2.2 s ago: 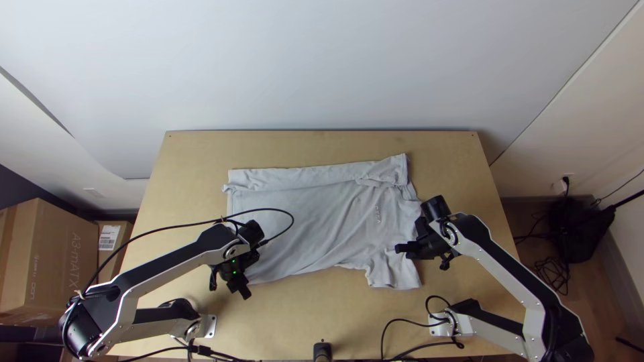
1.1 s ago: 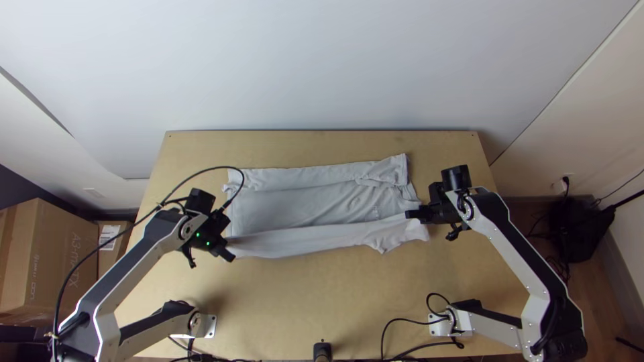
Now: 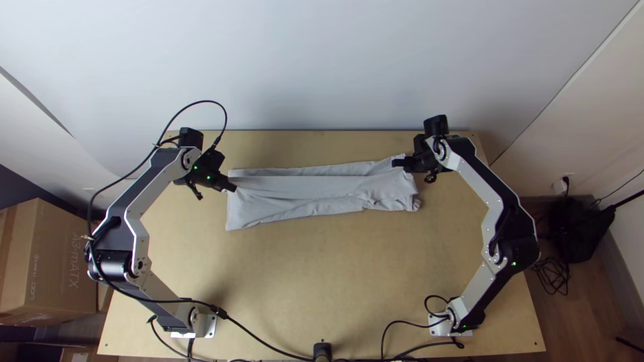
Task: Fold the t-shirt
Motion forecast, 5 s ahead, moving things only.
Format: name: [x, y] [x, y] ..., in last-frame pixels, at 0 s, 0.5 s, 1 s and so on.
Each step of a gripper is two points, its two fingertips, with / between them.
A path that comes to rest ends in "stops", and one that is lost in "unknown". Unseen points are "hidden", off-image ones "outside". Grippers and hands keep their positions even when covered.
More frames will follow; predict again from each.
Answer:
light grey t-shirt: [322, 191] [321, 190] [321, 190] [321, 190] [321, 190] [309, 193] [270, 199] [229, 202] [242, 198] [270, 195] [276, 195]
robot's left gripper: [218, 180]/[239, 190] [222, 177]/[243, 184] [205, 175]/[227, 176] [211, 194]/[226, 190] [230, 193]/[245, 189] [244, 193]/[263, 192] [175, 209]/[197, 206] [127, 187]/[160, 192] [183, 170]/[212, 183] [242, 159]/[268, 173] [276, 172]/[299, 187]
robot's right gripper: [393, 167]/[418, 167] [389, 164]/[412, 163] [405, 140]/[433, 142] [413, 143]/[422, 161] [424, 139]/[429, 160] [422, 141]/[427, 161] [415, 160]/[428, 176] [416, 165]/[435, 178] [423, 168]/[441, 181] [426, 179]/[445, 192] [433, 187]/[452, 199]

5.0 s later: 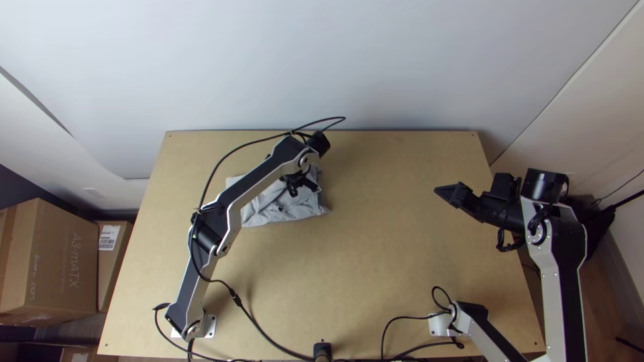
light grey t-shirt: [276, 195] [276, 195] [276, 195] [276, 196] [276, 196] [276, 196] [276, 196] [276, 196] [284, 195] [325, 184] [403, 169]
robot's left gripper: [276, 172]/[299, 187] [310, 176]/[332, 192] [264, 118]/[299, 129] [137, 108]/[182, 104] [99, 119]/[144, 109] [96, 120]/[142, 110] [91, 117]/[137, 108] [89, 111]/[136, 104] stops
robot's right gripper: [433, 187]/[452, 199] [423, 190]/[443, 200] [365, 179]/[391, 178] [277, 178]/[302, 164] [272, 195]/[293, 178] [303, 215]/[326, 198] [303, 170]/[329, 172] [300, 178]/[321, 183] [288, 182]/[307, 186] [341, 168]/[359, 176] [451, 152]/[465, 166]

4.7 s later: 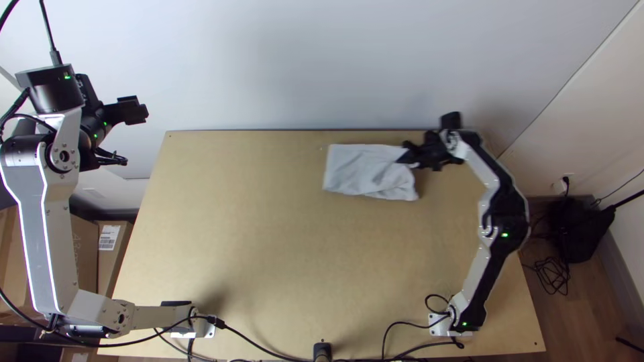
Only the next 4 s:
light grey t-shirt: [369, 171] [426, 168] [449, 167] stops
robot's left gripper: [86, 109]/[133, 102] [91, 108]/[137, 101] [90, 107]/[137, 100] [109, 123]/[152, 118] [75, 173]/[126, 170] [124, 208]/[167, 206] [170, 218]/[204, 220] stops
robot's right gripper: [389, 155]/[406, 166] [469, 153]/[484, 168] [502, 143]/[525, 157] [518, 88]/[560, 94] [621, 147]/outside [514, 206]/[563, 212] [447, 216]/[477, 220] stops

